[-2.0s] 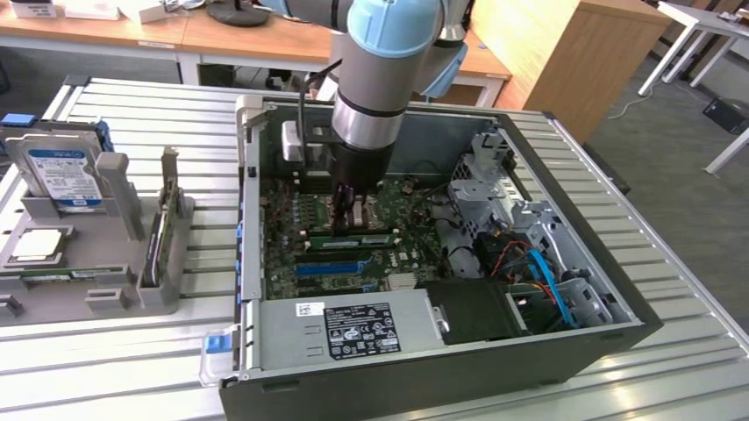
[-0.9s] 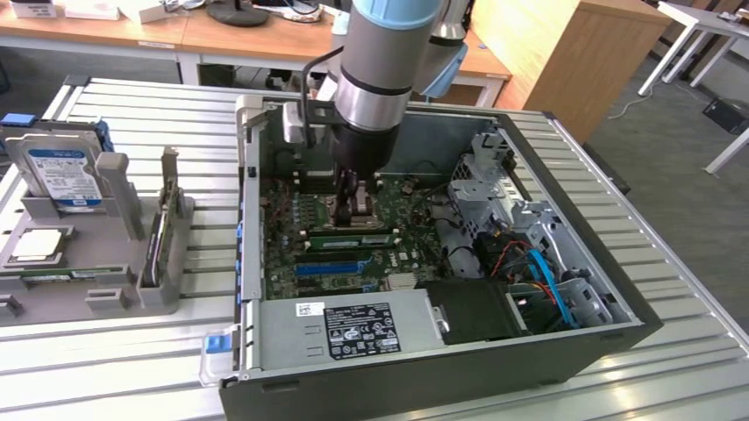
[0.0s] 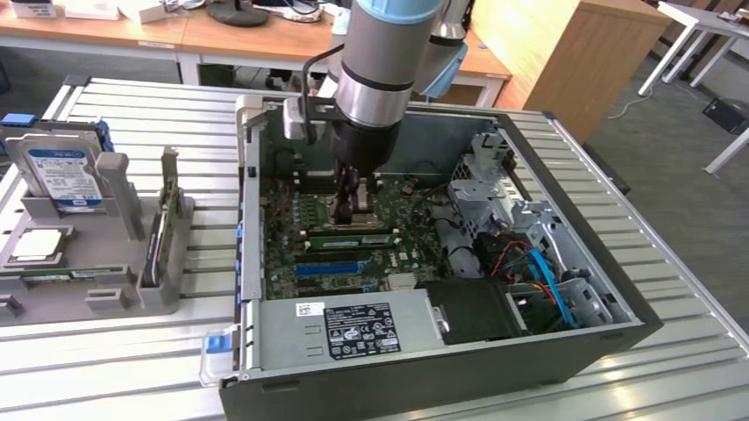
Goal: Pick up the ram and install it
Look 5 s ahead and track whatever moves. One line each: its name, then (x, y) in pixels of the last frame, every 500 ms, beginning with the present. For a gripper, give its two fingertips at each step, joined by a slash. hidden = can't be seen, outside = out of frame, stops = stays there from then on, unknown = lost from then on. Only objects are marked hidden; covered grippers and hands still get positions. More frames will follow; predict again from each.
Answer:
black robot gripper: (343, 223)/(343, 219) (352, 223)/(352, 219) (358, 223)/(358, 219) (362, 223)/(362, 219) (365, 223)/(365, 219) stops

